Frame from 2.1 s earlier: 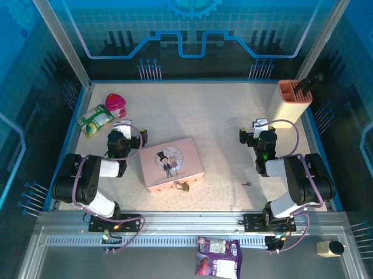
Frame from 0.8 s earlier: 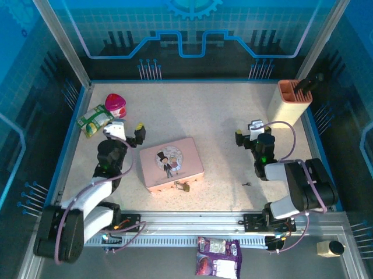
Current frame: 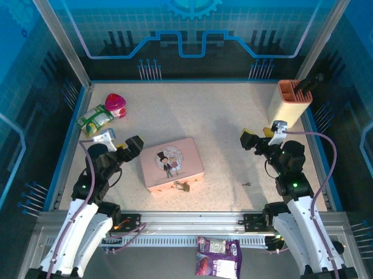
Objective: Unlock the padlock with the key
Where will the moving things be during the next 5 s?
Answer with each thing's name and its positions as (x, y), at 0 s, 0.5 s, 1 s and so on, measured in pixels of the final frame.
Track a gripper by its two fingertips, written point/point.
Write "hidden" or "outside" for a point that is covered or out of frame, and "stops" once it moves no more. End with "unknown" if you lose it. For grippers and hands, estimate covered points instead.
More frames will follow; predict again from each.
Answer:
small metal key: (247, 184) (247, 184) (247, 184) hidden hidden hidden hidden hidden (214, 152) (207, 153) (204, 153)
robot's left gripper: (124, 144)/(140, 137) (149, 147)/(166, 151) (139, 143)/(160, 148) (137, 143)/(158, 146) (136, 142)/(157, 146) (136, 142)/(157, 146) (143, 144)/(163, 148) (175, 151)/(190, 163) (196, 156)/(201, 170) (202, 156)/(205, 164) (203, 154)/(205, 159)
robot's right gripper: (245, 129)/(263, 129) (230, 153)/(251, 152) (235, 171)/(253, 174) (241, 181)/(253, 184) (244, 181)/(249, 183) (246, 181)/(246, 181) (239, 172)/(239, 172) (227, 152)/(227, 152) (215, 147)/(215, 147) (207, 148)/(207, 148) (205, 149)/(205, 149)

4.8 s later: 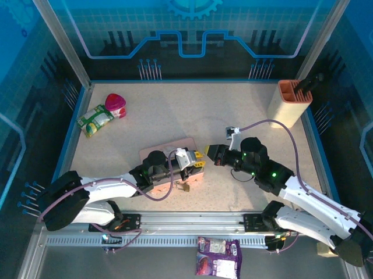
small metal key: (205, 153) (204, 153) (204, 153) (208, 154) (212, 155) (205, 153) (204, 154) (203, 155) (201, 153) (197, 149) (191, 147)
robot's left gripper: (203, 156)/(206, 161) (203, 155)/(203, 155) (200, 156)/(201, 157) (197, 150)/(197, 150) (196, 151)/(196, 151) (198, 152)/(198, 152) (199, 153)/(199, 154) (199, 154)/(199, 155) (193, 148)/(197, 162) (175, 141)/(184, 149) (182, 144)/(188, 145)
robot's right gripper: (206, 148)/(206, 148) (205, 149)/(205, 149) (206, 149)/(208, 149) (213, 149)/(219, 151) (214, 153)/(218, 157) (206, 151)/(208, 154) (204, 152)/(205, 154) (205, 154)/(205, 154) (207, 153)/(207, 153) (202, 147)/(202, 147) (194, 147)/(194, 147)

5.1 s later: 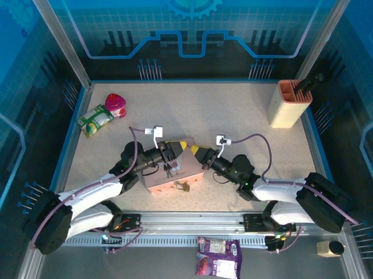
small metal key: (189, 147) (189, 146) (188, 146) (188, 146) (187, 145) (187, 145) (187, 145) (187, 145) (188, 145) (188, 145) (203, 141)
robot's left gripper: (182, 143)/(186, 143) (185, 141)/(187, 142) (186, 142)/(188, 142) (187, 142)/(187, 142) (185, 141)/(185, 141) (189, 143)/(189, 143) (188, 142)/(188, 142) (187, 142)/(187, 142) (187, 142)/(187, 142) (185, 142)/(186, 143) (158, 144)/(170, 143)
robot's right gripper: (193, 147)/(194, 147) (192, 146)/(192, 146) (192, 145)/(192, 145) (191, 144)/(191, 144) (193, 144)/(194, 144) (190, 146)/(191, 145) (190, 146)/(191, 146) (190, 147)/(190, 147) (190, 147)/(190, 147) (191, 147)/(191, 147) (207, 144)/(208, 144)

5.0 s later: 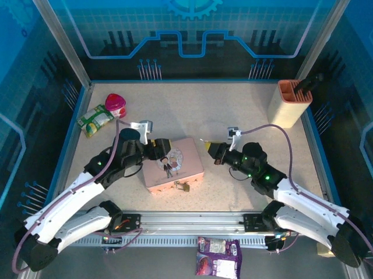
small metal key: (203, 141) (212, 146) (212, 145) (212, 148) (211, 149) (211, 151) (210, 153) (208, 154) (207, 154) (205, 155) (201, 162)
brass padlock: (183, 187) (183, 187) (183, 187) (185, 180) (185, 174) (185, 168) (185, 162) hidden hidden hidden hidden
pink tin box: (172, 165) (172, 165) (172, 165) (177, 153) (178, 147) (180, 142) (181, 136) stops
robot's left gripper: (159, 143)/(170, 143) (143, 182)/(160, 185) (145, 187)/(162, 191) (152, 174)/(165, 177) (156, 155)/(169, 157) (161, 161)/(174, 161) (175, 163)/(186, 163) (183, 163)/(193, 162) (186, 162)/(191, 162) stops
robot's right gripper: (207, 143)/(207, 143) (215, 148)/(215, 148) (215, 148)/(215, 148) (215, 150)/(215, 150) (215, 153)/(216, 153) (215, 154)/(215, 154) (213, 155)/(214, 155) (214, 157)/(214, 157) (214, 157)/(214, 158) (208, 158)/(209, 158) (203, 164)/(203, 164)

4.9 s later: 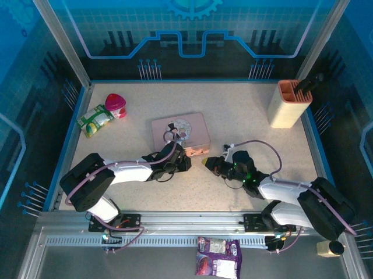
small metal key: (202, 160) (197, 167) (194, 167) (192, 165) (191, 168) (191, 171) (193, 172) stops
robot's right gripper: (204, 162)/(204, 162) (199, 170)/(199, 170) (196, 170)/(196, 170) (194, 167)/(194, 167) (191, 173)/(191, 174) (193, 173)/(193, 174) (196, 174)/(196, 175) stops

